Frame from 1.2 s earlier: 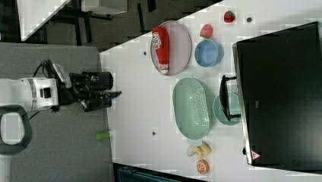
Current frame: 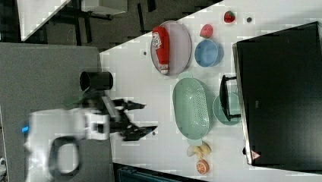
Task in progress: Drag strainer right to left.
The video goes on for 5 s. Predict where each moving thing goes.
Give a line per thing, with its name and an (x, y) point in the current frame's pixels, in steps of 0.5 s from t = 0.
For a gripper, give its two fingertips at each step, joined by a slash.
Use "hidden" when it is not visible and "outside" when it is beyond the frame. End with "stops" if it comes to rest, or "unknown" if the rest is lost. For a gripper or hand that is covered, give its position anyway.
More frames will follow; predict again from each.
green oval strainer: (192, 109) (192, 109) (192, 109) (190, 108) (183, 108) (173, 109) (163, 110) (154, 109) (145, 109) (136, 110) (129, 111)
black two-finger robot gripper: (145, 106)/(157, 127) (177, 101)/(183, 123) (187, 100)/(191, 120) (191, 99)/(194, 119) (184, 100)/(186, 119) (173, 101)/(176, 119) (162, 102)/(165, 120) (152, 102)/(154, 119) (143, 101)/(145, 119) (135, 102)/(137, 119) (125, 102)/(128, 120)

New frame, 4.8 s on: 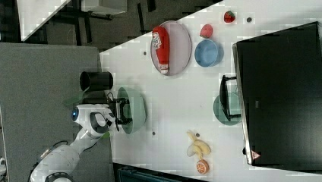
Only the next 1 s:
black two-finger robot gripper: (129, 102)/(132, 120) (111, 102)/(116, 120) (88, 101)/(96, 119)

